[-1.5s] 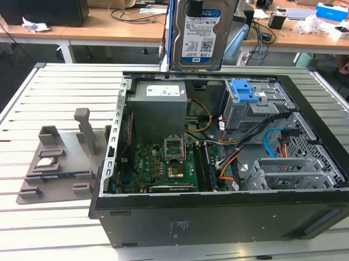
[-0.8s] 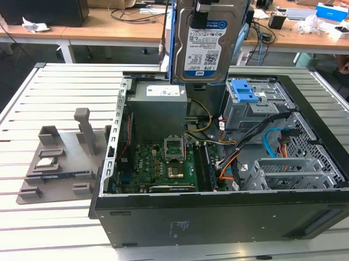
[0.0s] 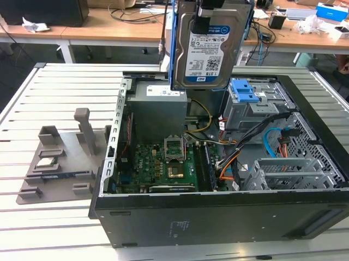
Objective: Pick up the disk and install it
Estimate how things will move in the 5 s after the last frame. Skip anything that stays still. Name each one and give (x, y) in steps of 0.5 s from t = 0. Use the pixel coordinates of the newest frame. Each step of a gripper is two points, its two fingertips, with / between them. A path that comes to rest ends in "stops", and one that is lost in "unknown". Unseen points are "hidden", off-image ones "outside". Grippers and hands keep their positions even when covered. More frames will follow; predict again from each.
hard disk in blue caddy: (208, 41) (209, 44) (211, 47) (212, 51) (213, 54) (215, 57) (216, 61) (216, 65) (218, 69) (220, 74) (222, 80)
black two-finger gripper: (200, 33)/(199, 27) (201, 36)/(200, 30) (202, 39)/(201, 33) (203, 42)/(202, 36) (204, 46)/(203, 39) (205, 49)/(204, 42) (206, 53)/(205, 45) (207, 56)/(206, 49) (209, 60)/(207, 53) (210, 66)/(209, 58) (211, 72)/(210, 64)

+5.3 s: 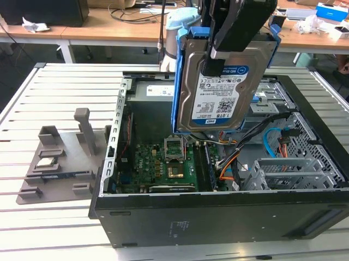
hard disk in blue caddy: (223, 83) (228, 89) (234, 96) (239, 102) (244, 108) (255, 111) (268, 111) (280, 111) (290, 111) (298, 111) (307, 111)
black two-finger gripper: (212, 75)/(210, 67) (217, 82)/(215, 74) (222, 90)/(220, 81) (228, 97)/(226, 88) (233, 105)/(231, 96) (246, 108)/(242, 98) (262, 108)/(258, 98) (276, 108)/(272, 99) (289, 108)/(284, 99) (298, 109)/(293, 99) (306, 109)/(301, 99)

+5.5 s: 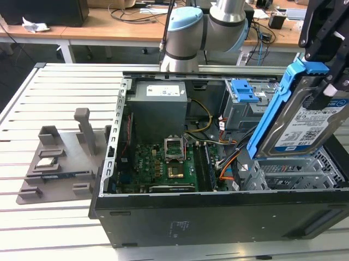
hard disk in blue caddy: (314, 111) (320, 112) (324, 113) (326, 114) (329, 116) (331, 118) (332, 120) (333, 122) (333, 124) stops
black two-finger gripper: (315, 109)/(309, 99) (322, 109)/(317, 100) (329, 110)/(323, 101) (333, 112)/(327, 103) (337, 115)/(331, 105) (341, 117)/(335, 107) (344, 119)/(337, 110) (344, 122)/(337, 112) (344, 124)/(337, 115) stops

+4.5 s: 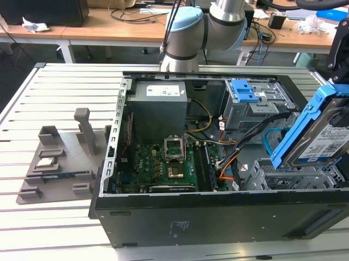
hard disk in blue caddy: (334, 127) (334, 127) (334, 127) (331, 128) (328, 130) (321, 131) (314, 132) (307, 141) (301, 148) (298, 153) (297, 154)
black two-finger gripper: (344, 127)/(338, 117) (344, 127)/(338, 117) (344, 127)/(338, 117) (340, 128)/(334, 119) (335, 130)/(329, 121) (327, 131)/(322, 122) (320, 132)/(314, 123) (312, 141)/(307, 133) (305, 149)/(300, 141) (302, 153)/(297, 145) (301, 155)/(296, 147)

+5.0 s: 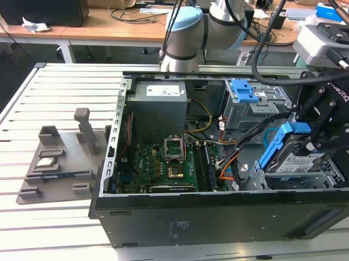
hard disk in blue caddy: (297, 154) (287, 170) (280, 180) stops
black two-finger gripper: (301, 155)/(296, 147) (301, 155)/(293, 141) (301, 155)/(291, 139) (300, 153)/(292, 141) (299, 151)/(294, 143) (298, 149)/(295, 145) (304, 149)/(301, 145) (312, 148)/(308, 143) (321, 146)/(317, 141) (326, 145)/(322, 140) (330, 144)/(326, 138)

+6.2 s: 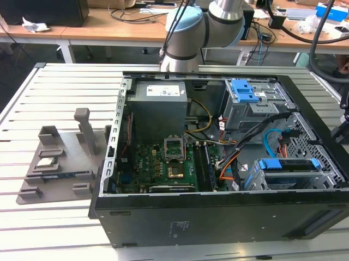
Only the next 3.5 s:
black two-finger gripper: (340, 142)/(334, 135) (342, 146)/(331, 132) (335, 145)/(324, 131) (328, 141)/(318, 127) (321, 137)/(311, 125) (310, 138)/(300, 131) (299, 139)/(289, 138) (293, 140)/(282, 142)

